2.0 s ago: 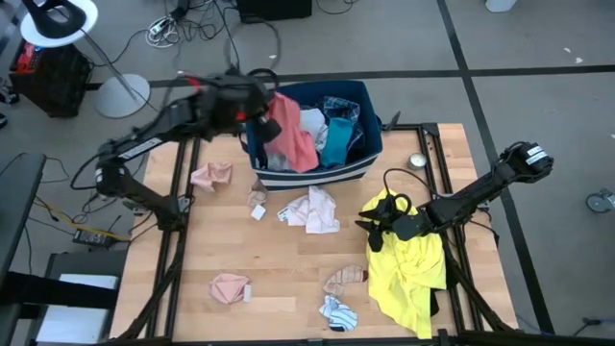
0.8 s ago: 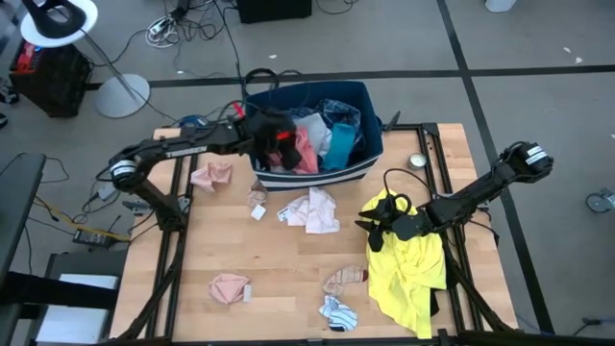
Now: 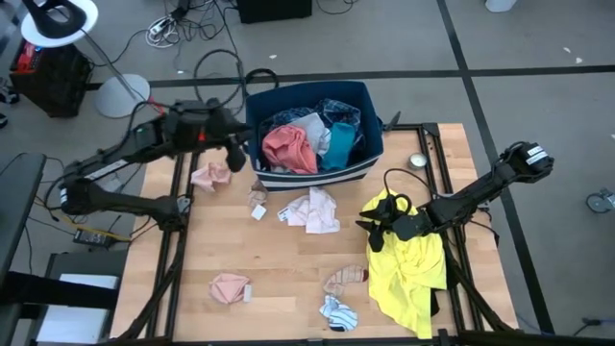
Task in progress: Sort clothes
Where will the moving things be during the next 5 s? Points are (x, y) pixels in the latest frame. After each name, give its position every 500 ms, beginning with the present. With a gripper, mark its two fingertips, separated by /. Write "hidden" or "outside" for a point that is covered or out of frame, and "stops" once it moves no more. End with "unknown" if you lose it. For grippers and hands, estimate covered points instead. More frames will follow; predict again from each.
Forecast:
robot's left gripper: (252, 126)/(255, 132) (225, 146)/(229, 150) (214, 163)/(219, 165) (205, 171)/(210, 171) (210, 170)/(216, 170) (207, 174)/(216, 175) (211, 185)/(218, 186) (224, 176)/(224, 176) (221, 166)/(223, 166) (217, 166)/(225, 168) (213, 173)/(221, 175)

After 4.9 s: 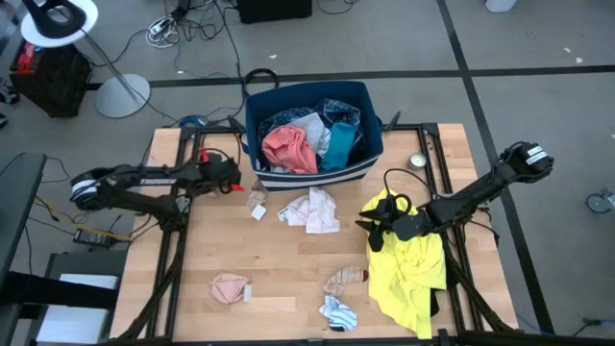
light pink cloth: (211, 179) (211, 181) (211, 181) (211, 177) (218, 155) (241, 124) (276, 110) (299, 129) stops
robot's left gripper: (213, 171)/(222, 173) (223, 176)/(223, 176) (223, 167)/(223, 167) (222, 160)/(222, 160) (223, 146)/(223, 146) (227, 116)/(227, 116) (268, 103)/(268, 103) (293, 119)/(295, 122) (280, 117)/(284, 122) (257, 143)/(261, 149) (237, 174)/(240, 180)

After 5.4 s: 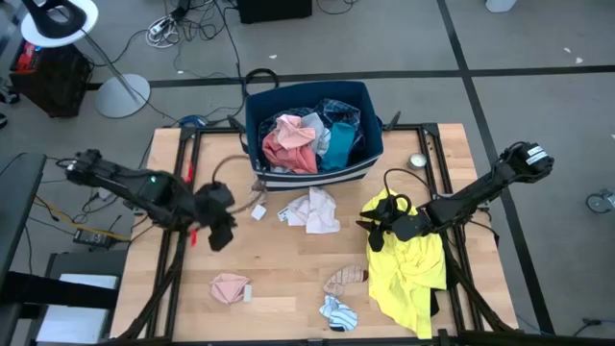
pink cloth with tag: (230, 288) (230, 288) (230, 288) (230, 288) (233, 283) (234, 258) (242, 215) (257, 160) (279, 117) (306, 127) (313, 136)
robot's left gripper: (235, 218)/(237, 224) (233, 264)/(234, 270) (231, 286)/(231, 295) (234, 284)/(235, 296) (237, 281)/(237, 282) (230, 244)/(230, 244) (234, 203)/(234, 203) (249, 137)/(249, 137) (267, 78)/(267, 78) (304, 107)/(304, 107) (320, 138)/(321, 139)

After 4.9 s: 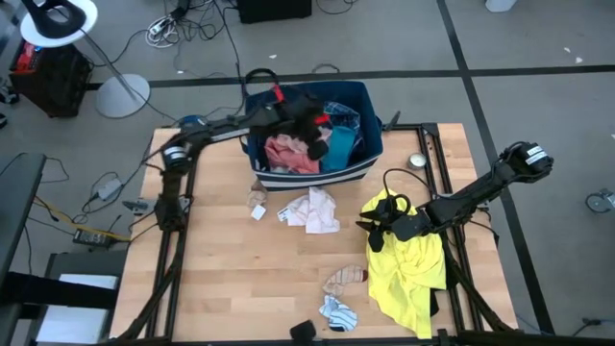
beige sock with tag: (258, 197) (258, 197) (258, 197) (258, 197) (258, 197) (258, 197) (258, 199) (261, 201) (270, 197) (286, 172) (299, 154)
robot's left gripper: (319, 134)/(320, 135) (318, 142)/(321, 148) (307, 124)/(310, 131) (263, 130)/(267, 137) (238, 168)/(242, 174) (245, 185)/(248, 190) (248, 191)/(251, 196) (255, 195)/(255, 196) (268, 199)/(268, 199) (281, 158)/(281, 158) (297, 120)/(298, 121)

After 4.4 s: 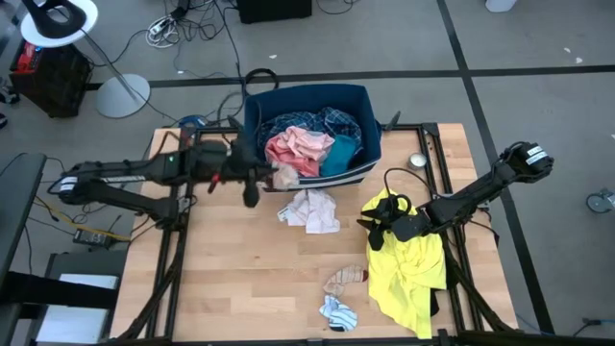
beige sock with tag: (283, 176) (296, 158) (309, 139) (319, 125) stops
white cloth with tag: (312, 210) (312, 210) (312, 210) (312, 210) (312, 210) (312, 210) (312, 210) (312, 210) (304, 210) (317, 208) (326, 189)
robot's left gripper: (278, 169)/(278, 169) (296, 123)/(296, 124) (295, 118)/(298, 123) (271, 125)/(274, 131) (238, 164)/(240, 171) (242, 202)/(242, 208) (247, 202)/(247, 209) stops
robot's right gripper: (357, 221)/(361, 214) (357, 221)/(361, 214) (357, 221)/(361, 214) (357, 221)/(361, 214) (357, 220)/(361, 214) (357, 220)/(361, 213) (348, 216)/(351, 208) (326, 219)/(330, 211) (312, 218)/(316, 211) (321, 213)/(321, 213) (336, 188)/(336, 188)

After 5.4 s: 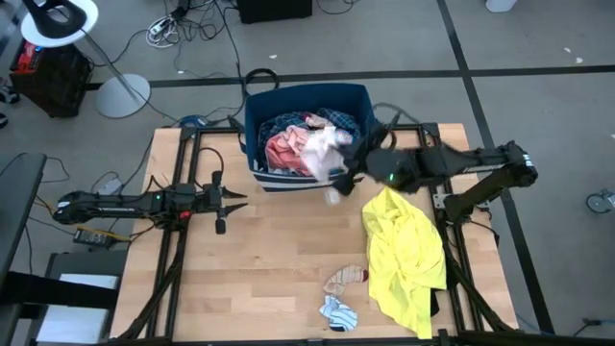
white cloth with tag: (326, 154) (327, 116) (335, 136) stops
beige sock with red toe: (345, 279) (345, 279) (345, 279) (345, 279) (345, 279) (345, 279) (345, 279) (345, 279) (347, 275) (349, 248) (348, 217)
robot's right gripper: (334, 147)/(334, 146) (335, 109)/(337, 107) (324, 116)/(332, 108) (339, 135)/(349, 123) (356, 185)/(363, 173) (355, 231)/(359, 219) (346, 253)/(347, 242) (337, 275)/(337, 264) (341, 280)/(341, 269) (352, 243)/(352, 242) (326, 177)/(326, 176)

